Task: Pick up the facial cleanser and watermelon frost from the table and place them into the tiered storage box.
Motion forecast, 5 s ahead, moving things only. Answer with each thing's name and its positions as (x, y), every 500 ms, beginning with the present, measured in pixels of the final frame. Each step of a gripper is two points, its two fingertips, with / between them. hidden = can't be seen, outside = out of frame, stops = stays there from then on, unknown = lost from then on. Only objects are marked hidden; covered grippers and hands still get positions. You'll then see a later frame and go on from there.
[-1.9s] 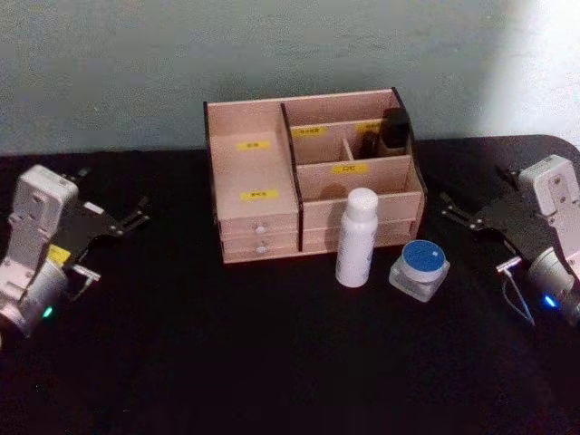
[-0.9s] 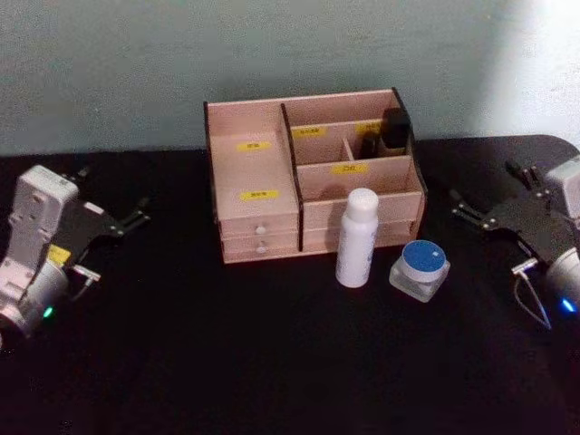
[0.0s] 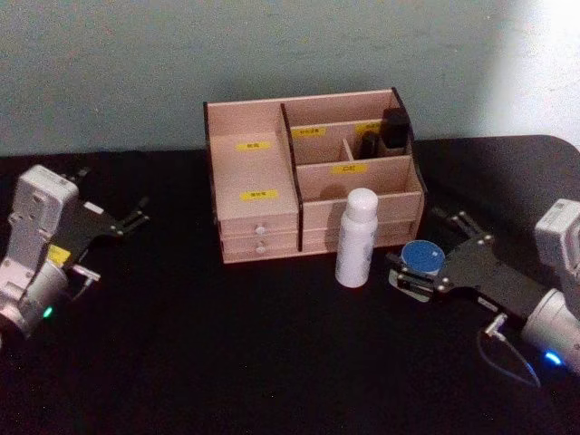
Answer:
white spray bottle: (357, 238) (357, 238) (357, 238) (357, 238) (357, 238) (357, 238) (357, 238) (358, 237) (359, 237) (359, 237) (359, 226)
robot's right gripper: (391, 255)/(434, 212) (363, 262)/(403, 222) (349, 249)/(390, 212) (342, 244)/(383, 210) (337, 247)/(377, 214) (336, 246)/(376, 214) (335, 247)/(374, 215) (338, 243)/(370, 218) (342, 239)/(366, 220) (343, 239)/(366, 220) (343, 232)/(366, 212)

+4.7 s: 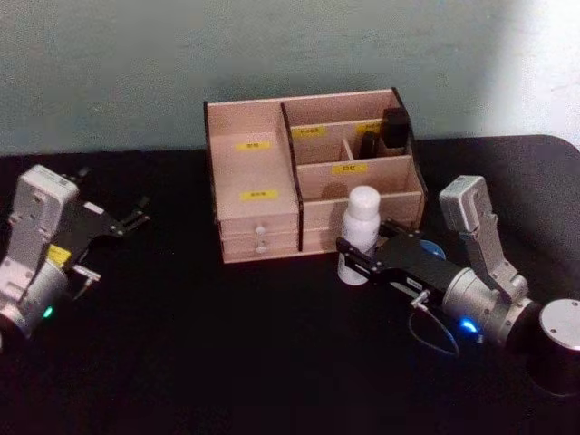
white spray bottle: (359, 237) (359, 219) (361, 158) (358, 128) (354, 105) (344, 101) (332, 102) (329, 108) (327, 115) (327, 122) (328, 126)
robot's right gripper: (342, 238)/(366, 219) (341, 222)/(365, 202) (343, 158)/(369, 141) (345, 117)/(372, 102) (339, 102)/(366, 88) (326, 102)/(352, 88) (315, 102)/(341, 88) (312, 109)/(337, 96) (312, 115)/(337, 102) (314, 125)/(338, 112) (314, 132)/(338, 119)

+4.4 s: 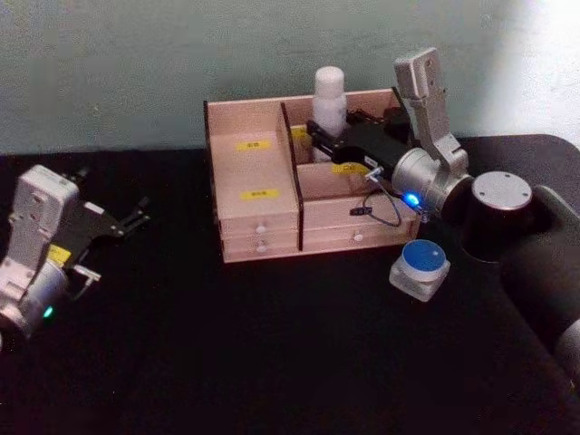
white spray bottle: (327, 121) (328, 125) (329, 128) (330, 140) stops
robot's right gripper: (313, 123)/(338, 110) (314, 131)/(338, 118) (315, 132)/(340, 119) (312, 134)/(342, 118) (307, 138)/(349, 115) (316, 122)/(359, 99) (335, 110)/(380, 85) (386, 147)/(431, 116) (419, 206)/(463, 174) (421, 245)/(461, 217) (416, 259)/(455, 231)

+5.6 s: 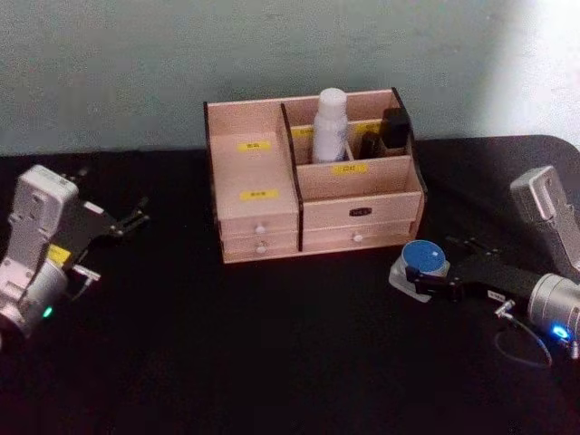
clear jar with blue lid: (420, 271) (420, 271) (420, 271) (420, 271) (420, 271) (420, 271) (420, 271) (420, 270) (418, 268) (413, 261) (383, 231)
robot's right gripper: (411, 270)/(449, 241) (409, 273)/(447, 244) (409, 277)/(447, 248) (409, 276)/(447, 248) (409, 276)/(447, 248) (409, 274)/(447, 246) (409, 274)/(447, 246) (414, 269)/(441, 250) (414, 269)/(441, 250) (409, 261)/(436, 240) (379, 231)/(404, 208)

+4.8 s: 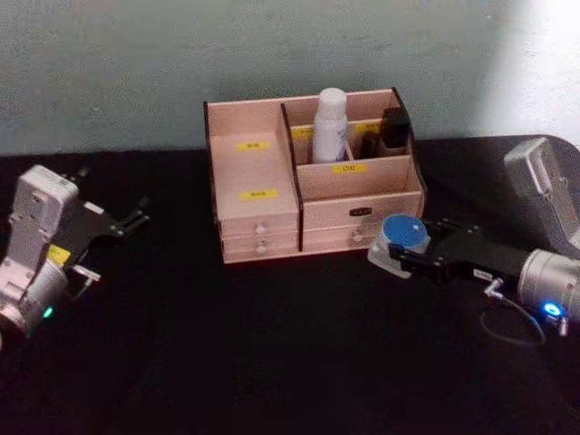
clear jar with blue lid: (400, 246) (358, 210) (319, 188) (291, 177) (270, 174) (258, 170) stops
robot's right gripper: (395, 246)/(421, 223) (350, 209)/(375, 184) (312, 184)/(336, 159) (282, 175)/(306, 150) (263, 173)/(286, 148) (252, 169)/(276, 146) (250, 169)/(273, 146) (250, 171)/(273, 149) (251, 171)/(275, 149) (248, 175)/(279, 147) (247, 177)/(281, 146)

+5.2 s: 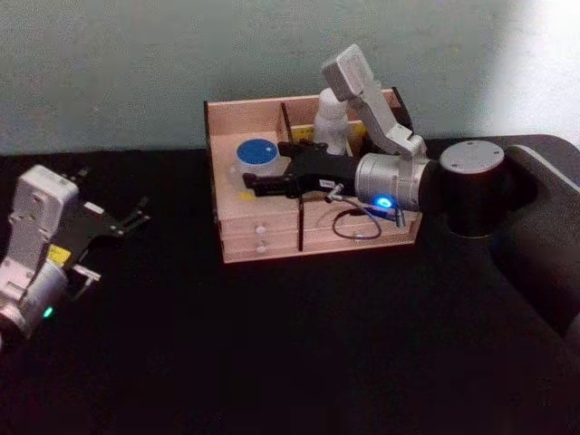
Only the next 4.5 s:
robot's right gripper: (247, 177)/(281, 146) (248, 160)/(283, 128) (305, 160)/(339, 126) (397, 141)/(441, 119) (501, 147)/(558, 138) (497, 206)/(551, 199) stops

